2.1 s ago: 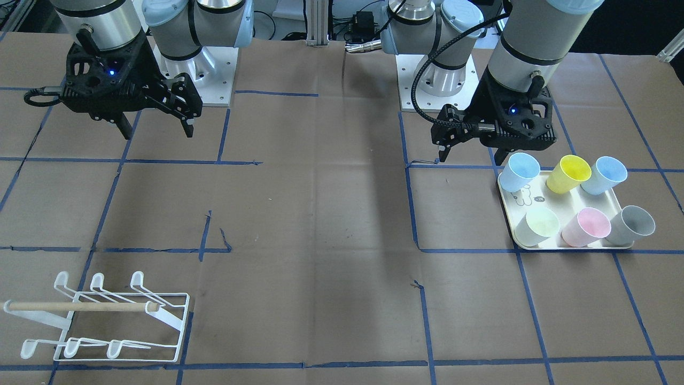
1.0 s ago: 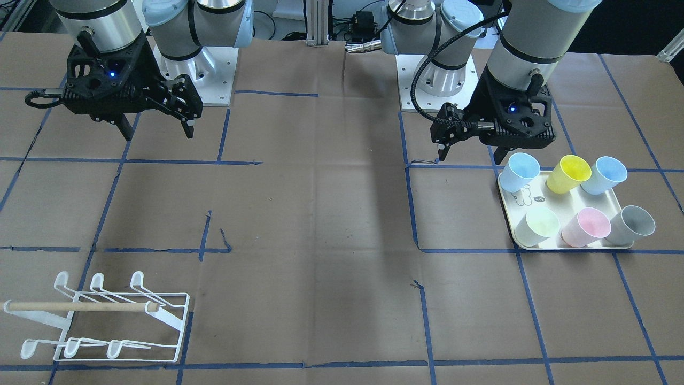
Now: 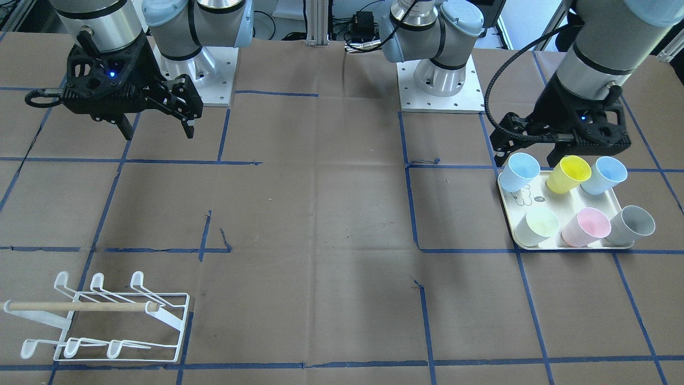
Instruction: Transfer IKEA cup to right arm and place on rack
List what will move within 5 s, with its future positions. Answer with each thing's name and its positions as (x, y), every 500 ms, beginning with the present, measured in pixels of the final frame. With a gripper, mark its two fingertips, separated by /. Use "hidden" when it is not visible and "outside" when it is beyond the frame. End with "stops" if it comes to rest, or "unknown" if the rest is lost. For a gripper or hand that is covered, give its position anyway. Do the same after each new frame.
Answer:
white cup: (537, 226) (537, 226) (537, 226) (537, 226) (537, 226) (537, 226) (538, 225) (566, 221) (579, 218) (548, 222) (462, 213)
robot's left gripper: (548, 163)/(500, 163) (593, 175)/(548, 175) (586, 213)/(544, 214) (552, 224)/(514, 225) (537, 223)/(501, 222) (544, 219)/(510, 219) (536, 221)/(523, 222) (544, 217)/(543, 217) (577, 205)/(576, 205) (535, 203)/(534, 202) (440, 181)/(439, 180)
robot's right gripper: (190, 134)/(135, 136) (192, 135)/(138, 136) (197, 135)/(143, 135) (197, 135)/(143, 136) (197, 136)/(144, 136) (197, 136)/(144, 136) (197, 136)/(144, 136) (198, 137)/(145, 138) (206, 154)/(153, 157) (229, 183)/(179, 192) (252, 182)/(217, 194)

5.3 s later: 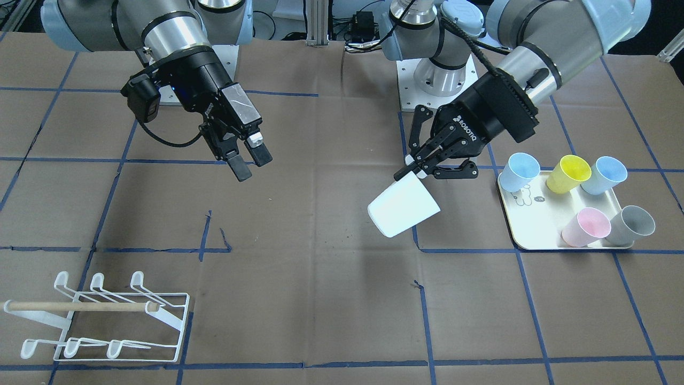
white cup: (403, 206) (373, 185) (356, 172) (350, 167) (344, 163) (341, 160) (341, 160) (340, 161) (338, 163) (335, 165) (293, 187)
robot's left gripper: (399, 182)/(398, 180) (369, 165)/(368, 164) (343, 143)/(342, 142) (338, 139)/(338, 138) (338, 139)/(337, 138) (338, 139)/(337, 138) (338, 139)/(337, 138) (338, 139)/(337, 138) (340, 141)/(337, 137) (364, 159)/(337, 119) (424, 173)/(389, 132)
robot's right gripper: (264, 163)/(247, 177) (264, 149)/(267, 163) (268, 148)/(272, 161) (289, 153)/(289, 159) (305, 151)/(304, 154) (324, 161)/(319, 162) (337, 169)/(331, 168) (341, 171)/(335, 170) (342, 171)/(337, 171) (341, 172)/(336, 172) (297, 196)/(292, 198)

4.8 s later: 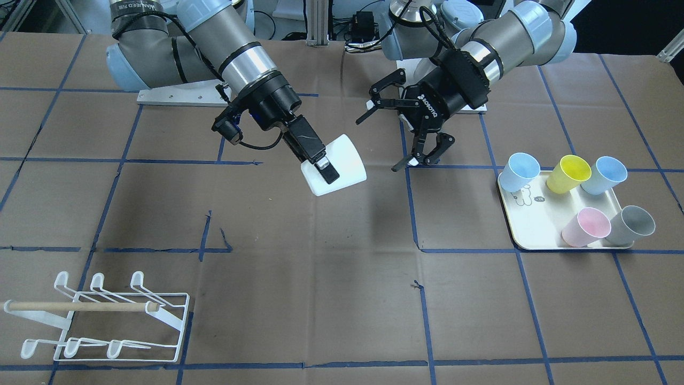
white cup: (333, 166) (252, 208) (171, 250) (131, 285) (114, 316) (97, 347) (105, 350) (113, 352) (121, 357) stops
robot's left gripper: (388, 167)/(356, 124) (462, 188)/(423, 154) (519, 208)/(476, 195) (510, 194)/(461, 196) (505, 135)/(453, 137) (529, 102)/(479, 100) (558, 107)/(516, 103) (559, 127)/(520, 124) (535, 155)/(501, 153) (526, 161)/(493, 159) (522, 163)/(499, 162)
robot's right gripper: (331, 179)/(325, 179) (252, 214)/(245, 219) (183, 254)/(159, 263) (109, 311)/(69, 316) (97, 344)/(50, 346) (111, 357)/(66, 359) (116, 361)/(74, 362) (127, 356)/(71, 357) (122, 353)/(64, 355) (118, 314)/(57, 319) (148, 237)/(98, 248)

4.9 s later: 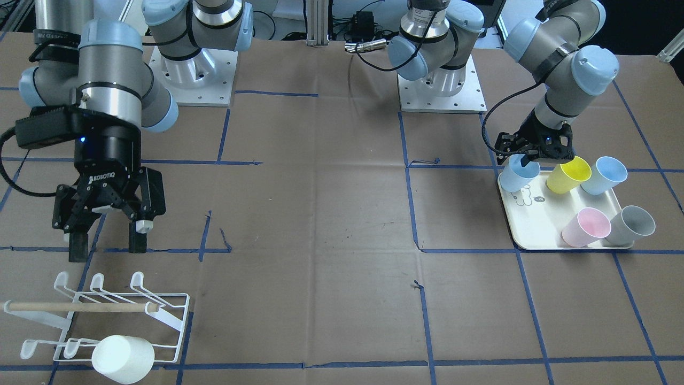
light blue cup: (519, 172) (536, 175) (565, 175) (592, 183) (587, 214) (515, 207) (430, 193) (358, 180) (352, 176) (349, 175) (346, 174)
robot's left gripper: (524, 163)/(496, 161) (516, 165)/(515, 165) (553, 163)/(552, 163) (590, 165)/(589, 165) (557, 209)/(556, 208) (474, 201)/(473, 199) (399, 169)/(397, 167) (354, 157)/(354, 156) (350, 154)/(349, 153) (346, 152)/(345, 151) (344, 151)/(343, 150)
robot's right gripper: (137, 251)/(84, 260) (203, 195)/(166, 216) (234, 162)/(218, 187) (243, 145)/(244, 170) (238, 147)/(247, 168) (237, 149)/(247, 170) (238, 151)/(247, 171) (238, 151)/(247, 171) (258, 151)/(264, 168) (296, 141)/(298, 157) (315, 140)/(314, 155)

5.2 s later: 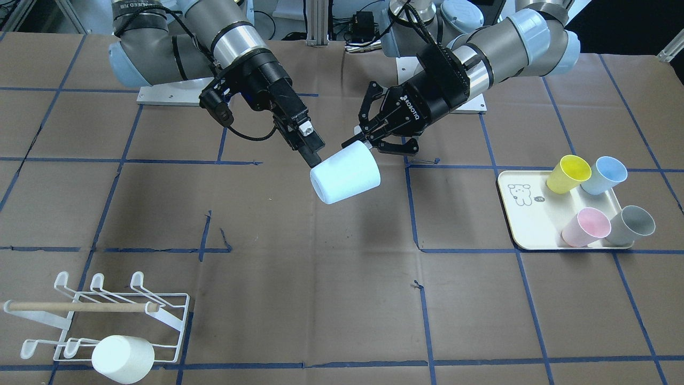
light blue cup: (345, 173) (345, 173) (345, 173) (345, 173) (346, 172) (346, 171) (343, 173) (287, 201) (231, 229) (151, 272) (70, 315)
robot's left gripper: (344, 151)/(343, 149) (343, 150)/(342, 149) (343, 150)/(342, 149) (343, 150)/(342, 149) (344, 151)/(342, 149) (346, 155)/(340, 145) (373, 169)/(342, 122) (447, 195)/(407, 154) (502, 229)/(457, 210) (513, 201)/(464, 200) (505, 155)/(454, 155)
robot's right gripper: (318, 148)/(317, 162) (329, 168)/(326, 179) (335, 182)/(330, 192) (337, 187)/(332, 196) (340, 193)/(335, 198) (340, 192)/(336, 198) (340, 193)/(336, 198) (313, 211)/(309, 217) (222, 247)/(209, 259) (123, 276)/(97, 289) (12, 337)/outside

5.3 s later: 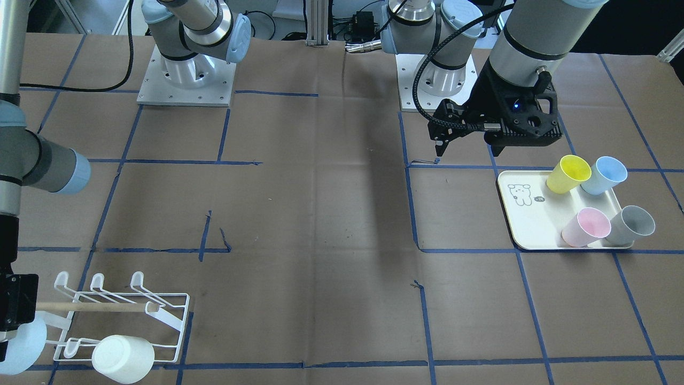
light blue cup: (15, 344) (15, 346) (19, 345) (27, 345) (39, 346) (44, 348) stops
robot's left gripper: (491, 153)/(441, 153) (487, 157)/(438, 157) (489, 157)/(439, 157) (494, 160)/(443, 160) (496, 166)/(446, 168) (495, 160)/(446, 163) stops
robot's right gripper: outside (3, 368)/outside (12, 368)/outside (14, 364)/outside (18, 360)/outside (1, 351)/outside (12, 310)/outside (102, 246)/(43, 250) (164, 163)/(109, 163) (198, 136)/(145, 134) (201, 135)/(148, 133)

